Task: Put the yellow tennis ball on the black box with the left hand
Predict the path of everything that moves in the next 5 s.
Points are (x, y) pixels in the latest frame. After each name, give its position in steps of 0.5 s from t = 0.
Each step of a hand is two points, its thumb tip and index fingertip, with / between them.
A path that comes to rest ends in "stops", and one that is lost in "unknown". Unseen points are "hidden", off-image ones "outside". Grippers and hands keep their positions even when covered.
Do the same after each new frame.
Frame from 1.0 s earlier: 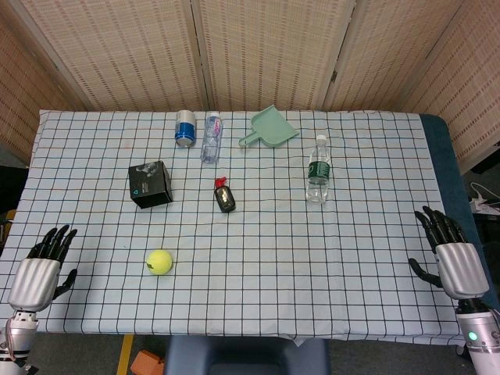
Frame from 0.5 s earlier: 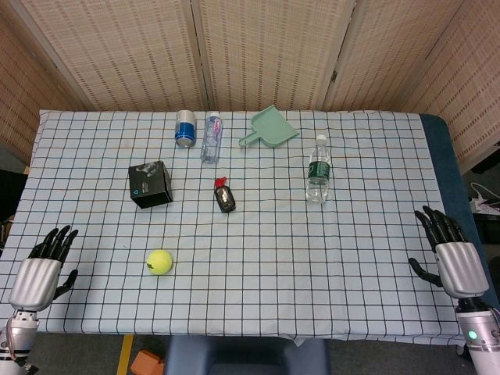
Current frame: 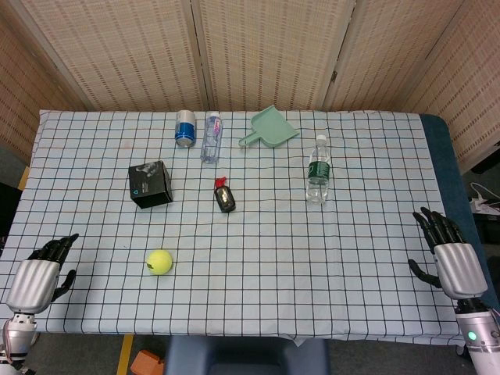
yellow tennis ball: (159, 262) (159, 262) (159, 262) (159, 262) (159, 262) (159, 260) (158, 251) (157, 240) (156, 235) (156, 228) (153, 220)
left robot hand: (74, 271)/(78, 234) (86, 280)/(90, 288) (123, 282)/(126, 291) (132, 278)/(137, 287) (142, 279)/(148, 288) (151, 278)/(161, 282) (150, 277)/(164, 274) (152, 265)/(166, 262) (158, 257)/(172, 250) (160, 249)/(172, 242) (159, 238)/(167, 235)

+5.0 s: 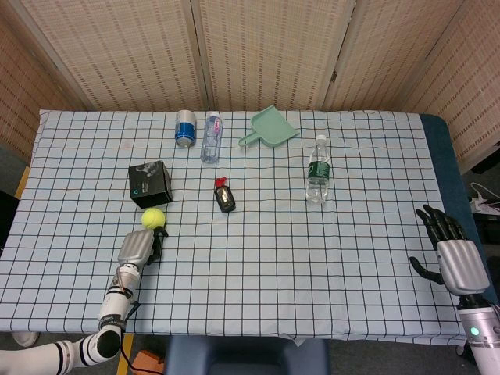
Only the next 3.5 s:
yellow tennis ball: (153, 220) (150, 213) (149, 209) (152, 198) (154, 192) (154, 187) stops
left robot hand: (159, 238)/(167, 235) (155, 231)/(164, 228) (157, 227)/(165, 223) (160, 228)/(165, 206) (161, 227)/(165, 201) (160, 223)/(162, 197) (153, 227)/(157, 200) (121, 235)/(131, 206)

